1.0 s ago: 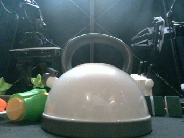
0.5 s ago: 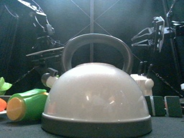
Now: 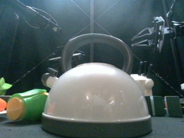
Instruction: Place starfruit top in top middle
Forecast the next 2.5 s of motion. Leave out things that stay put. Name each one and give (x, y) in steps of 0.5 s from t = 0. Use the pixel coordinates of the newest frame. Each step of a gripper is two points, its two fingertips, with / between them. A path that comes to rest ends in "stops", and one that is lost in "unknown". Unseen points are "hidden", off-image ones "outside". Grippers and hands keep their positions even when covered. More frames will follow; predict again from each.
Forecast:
left gripper: (69, 86)/(79, 84) (80, 90)/(89, 88) (85, 94)/(94, 92) (88, 97)/(96, 95) (89, 99)/(97, 97) (88, 99)/(98, 97)

